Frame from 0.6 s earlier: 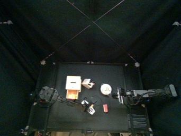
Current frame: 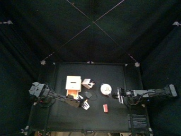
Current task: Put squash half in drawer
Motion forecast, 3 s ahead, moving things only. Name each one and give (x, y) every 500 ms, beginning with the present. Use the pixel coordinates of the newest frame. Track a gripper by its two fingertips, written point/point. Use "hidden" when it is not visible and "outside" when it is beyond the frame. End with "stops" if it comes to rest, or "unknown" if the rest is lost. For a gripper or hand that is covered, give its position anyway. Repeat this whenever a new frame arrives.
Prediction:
orange squash half: (86, 101) (80, 98) (74, 96) (72, 95) (73, 95) (73, 94) (73, 93)
robot's left gripper: (85, 99)/(88, 104) (76, 94)/(80, 99) (71, 92)/(74, 96) stops

